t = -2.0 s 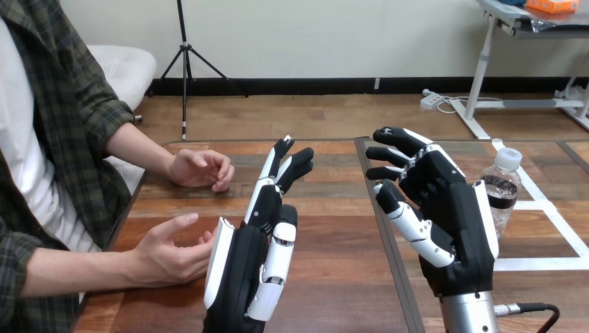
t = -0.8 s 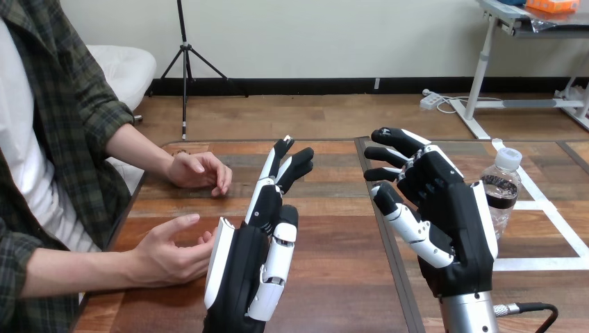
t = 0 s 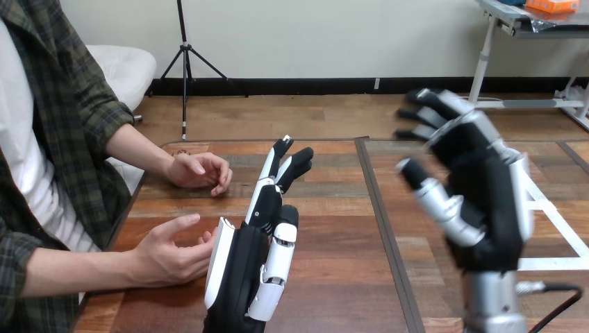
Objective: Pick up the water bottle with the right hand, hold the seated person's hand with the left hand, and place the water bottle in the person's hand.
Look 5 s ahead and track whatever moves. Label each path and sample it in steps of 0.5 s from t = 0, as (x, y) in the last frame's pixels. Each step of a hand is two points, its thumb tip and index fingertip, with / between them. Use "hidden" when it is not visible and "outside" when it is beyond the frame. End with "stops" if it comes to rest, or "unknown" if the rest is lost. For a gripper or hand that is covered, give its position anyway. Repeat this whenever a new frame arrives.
right robot hand: (403, 164)/(408, 96) (443, 134)/(459, 57) (473, 123)/(503, 52) (502, 112)/(547, 46) (509, 115)/(564, 58) (504, 119)/(572, 65) (490, 125)/(570, 72) (466, 139)/(549, 83) (454, 154)/(536, 98) (455, 159)/(536, 106) (456, 164)/(536, 114)

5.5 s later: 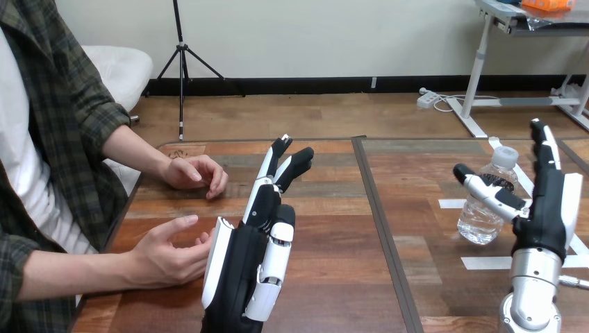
clear water bottle: (489, 199) (489, 199) (489, 199) (489, 199) (489, 199) (487, 198) (483, 196) (481, 195) (481, 196) (479, 198) (477, 201)
right robot hand: (457, 169)/(536, 122) (458, 173)/(532, 129) (459, 176)/(528, 136) (458, 180)/(522, 143) (450, 184)/(513, 149) (446, 189)/(510, 157) (443, 189)/(505, 158) (443, 186)/(501, 155) (444, 184)/(495, 155) (444, 183)/(487, 157) (444, 182)/(480, 158)

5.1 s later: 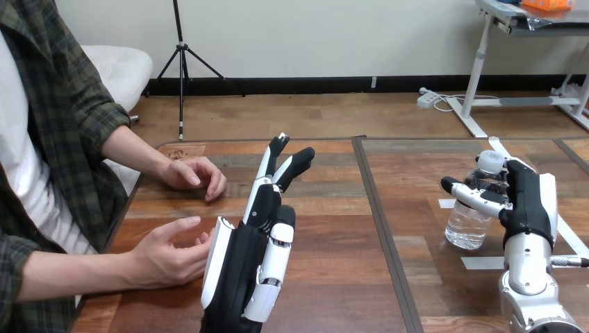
clear water bottle: (477, 201) (476, 202) (474, 202) (468, 201) (465, 202) (462, 205) (460, 206) (459, 206) (460, 205) (460, 206) (458, 201)
left robot hand: (286, 209)/(284, 136) (286, 209)/(284, 136) (286, 209)/(284, 137) (286, 212)/(284, 139) (286, 212)/(285, 140) (284, 213)/(290, 143) (283, 214)/(292, 146) (283, 215)/(294, 147) (278, 212)/(291, 148) (277, 212)/(295, 150) (276, 212)/(296, 152)
right robot hand: (444, 182)/(479, 158) (441, 184)/(475, 158) (436, 187)/(471, 160) (430, 192)/(465, 164) (429, 197)/(464, 168) (430, 196)/(463, 172) (427, 196)/(459, 174) (425, 197)/(456, 177) (425, 198)/(454, 178) (425, 197)/(451, 180) (421, 194)/(447, 176)

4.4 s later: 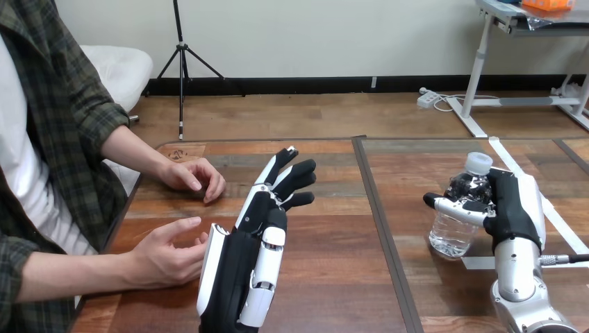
clear water bottle: (461, 207) (459, 202) (456, 197) (456, 184) (460, 168) (460, 157) (452, 148) (443, 144) (433, 146) (423, 148) (417, 150)
left robot hand: (277, 212)/(294, 150) (276, 212)/(295, 152) (275, 212)/(296, 153) (274, 212)/(297, 156) (273, 212)/(297, 159) (273, 212)/(298, 160) (276, 211)/(295, 159) (278, 210)/(281, 150) (275, 219)/(254, 143) (268, 230)/(227, 138) (232, 247)/(200, 150)
right robot hand: (426, 198)/(452, 181) (422, 195)/(448, 177) (419, 191)/(444, 172) (417, 179)/(442, 158) (419, 165)/(445, 142) (418, 154)/(445, 130) (408, 148)/(435, 122) (399, 147)/(425, 119) (389, 151)/(413, 122) (379, 156)/(402, 125) (373, 159)/(396, 127)

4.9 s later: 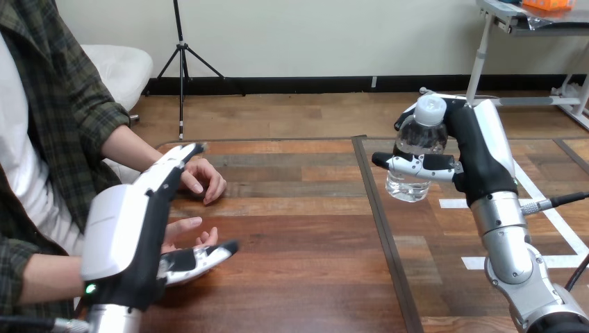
clear water bottle: (418, 150) (411, 154) (409, 154) (407, 155) stops
left robot hand: (237, 245)/(203, 147) (204, 262)/(179, 168) (177, 284)/(157, 197) (163, 300)/(147, 219) (156, 315)/(143, 238) (158, 315)/(146, 241) (160, 310)/(147, 242) (159, 307)/(146, 242) (157, 305)/(145, 241) (156, 304)/(144, 239) (153, 304)/(139, 241)
right robot hand: (374, 158)/(397, 127) (368, 162)/(389, 130) (365, 164)/(387, 131) (364, 166)/(385, 132) (363, 167)/(384, 134) stops
human hand on the left: (201, 220)/(214, 228) (202, 220)/(216, 227) (203, 221)/(217, 227) (203, 223)/(217, 228) (202, 225)/(216, 229) (201, 225)/(216, 228) (200, 224)/(215, 227) (199, 220)/(215, 224) (198, 215)/(213, 220) (197, 209)/(213, 213) (199, 194)/(215, 199)

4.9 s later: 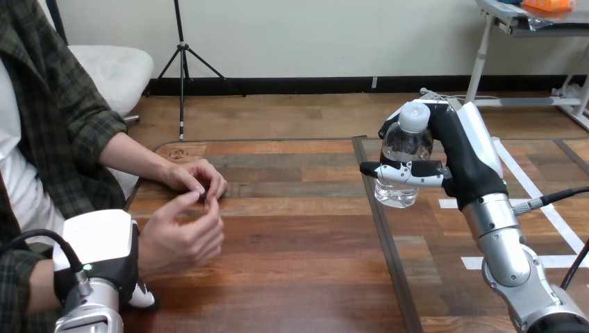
left robot hand: (154, 304)/(140, 239) (148, 301)/(133, 247) (145, 299)/(133, 249) (143, 298)/(134, 249) (152, 292)/(138, 244) (163, 284)/(143, 237) (173, 276)/(147, 230) (175, 270)/(145, 223) (177, 267)/(146, 220) (180, 267)/(149, 220) (183, 266)/(152, 220)
human hand on the left: (198, 194)/(214, 199) (203, 195)/(220, 198) (206, 198)/(222, 201) (208, 201)/(223, 204) (207, 197)/(223, 200) (204, 191)/(224, 194) (201, 184)/(224, 187) (195, 175)/(221, 178) (195, 170)/(220, 174) (199, 170)/(223, 175) (202, 172)/(226, 176)

